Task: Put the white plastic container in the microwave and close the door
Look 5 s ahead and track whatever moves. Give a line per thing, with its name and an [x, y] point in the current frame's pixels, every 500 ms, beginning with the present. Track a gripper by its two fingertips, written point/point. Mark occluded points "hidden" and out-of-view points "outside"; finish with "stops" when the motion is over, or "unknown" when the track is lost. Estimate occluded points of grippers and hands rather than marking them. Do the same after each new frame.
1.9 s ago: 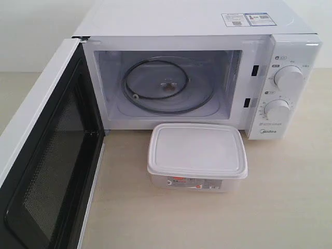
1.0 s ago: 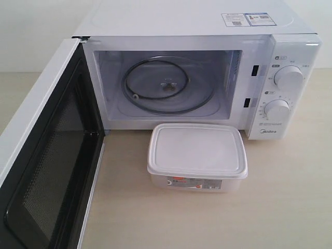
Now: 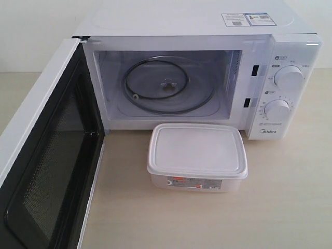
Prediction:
white plastic container: [197, 157] [197, 157] [197, 157] [197, 157] [197, 157] [197, 157] [181, 156] [167, 156] [162, 157] [162, 157] [148, 163]
robot's right gripper: outside outside [286, 99]/[286, 99] [225, 135]/[225, 134] [230, 151]/[230, 151] [229, 154]/[229, 154] [253, 158]/[253, 158] [192, 190]/[192, 190] [212, 167]/[212, 167] [215, 123]/[215, 123] [191, 138]/[192, 138]

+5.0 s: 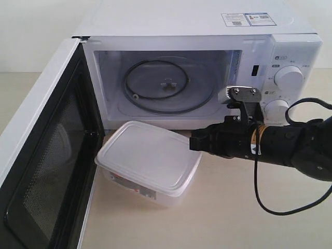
white plastic container: [148, 163] [145, 176] [147, 171] [130, 176] [121, 180] stops
robot's right gripper: [191, 138]/[192, 138] [187, 151]/[187, 151] [209, 163]/[209, 163] [166, 192]/[167, 192] [168, 179]/[168, 179] [188, 172]/[188, 172] [165, 170]/[165, 170] [159, 175]/[173, 180] [159, 178]/[171, 185] [151, 164]/[167, 174] [147, 176]/[162, 187]

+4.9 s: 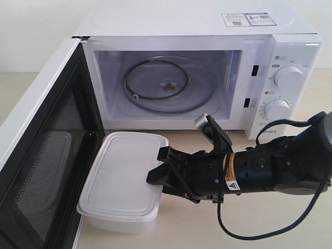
white plastic container: [124, 182] [120, 181] [120, 181] [132, 171] [143, 154] [152, 124] [160, 95] [182, 95] [176, 90] [170, 84] [169, 81]
robot's right gripper: [147, 176]/[162, 186] [153, 177]/[157, 180] [154, 176]/[159, 179] [167, 155]/[171, 157] [172, 147]/[176, 150] [176, 127]/[180, 131] [189, 99]/[191, 103] [204, 104]/[206, 108] [184, 94]/[185, 98] [182, 81]/[184, 86] [188, 81]/[189, 85]

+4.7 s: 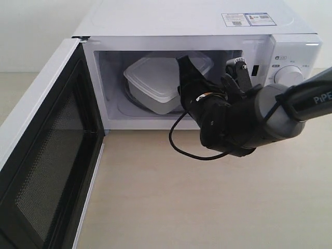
robot's right gripper: [186, 83]/[188, 87] [189, 77]/[191, 82] [190, 77]/[192, 81] [188, 79]/[190, 83] [183, 73]/[193, 95] [175, 69]/[190, 90] [156, 101]/[180, 112] [189, 119]/[191, 120] [168, 120]/[168, 120] [166, 117]/[166, 117] [168, 97]/[168, 97]

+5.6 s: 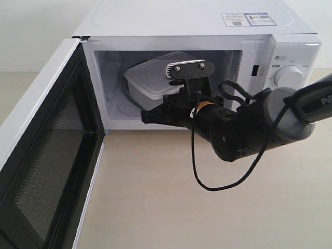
robot's right gripper: [165, 100]/[165, 100] [165, 98]/[166, 98] [167, 98]/[167, 98] [162, 97]/[162, 97] [242, 131]/[242, 131] [314, 116]/[314, 116] [304, 131]/[304, 131] [302, 134]/[302, 134] [302, 133]/[303, 133] [305, 129]/[305, 129] [305, 129]/[305, 129]

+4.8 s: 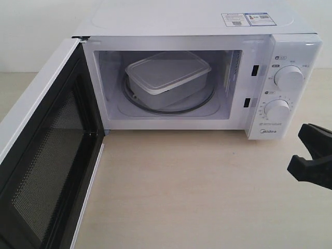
microwave door: [46, 150] [46, 150] [52, 153] [77, 156] [115, 156] [146, 145] [170, 122] [175, 98] [175, 92] stops
robot's left gripper: outside outside [18, 138]/[20, 138] [41, 124]/[43, 124] [84, 131]/[85, 131] [112, 120]/[114, 120] [130, 99]/[132, 100] [137, 73]/[139, 73] [136, 72]/[138, 71] [136, 71]/[138, 71] [134, 70]/[135, 70]
robot's right gripper: [305, 129]/[305, 129] [305, 129]/[305, 129] [311, 120]/[311, 120] [321, 107]/[321, 107] [309, 70]/[310, 70] [273, 26]/[273, 26] outside [248, 93]/[248, 93] [238, 74]/[238, 74] [228, 72]/[228, 72] [222, 71]/[222, 71]

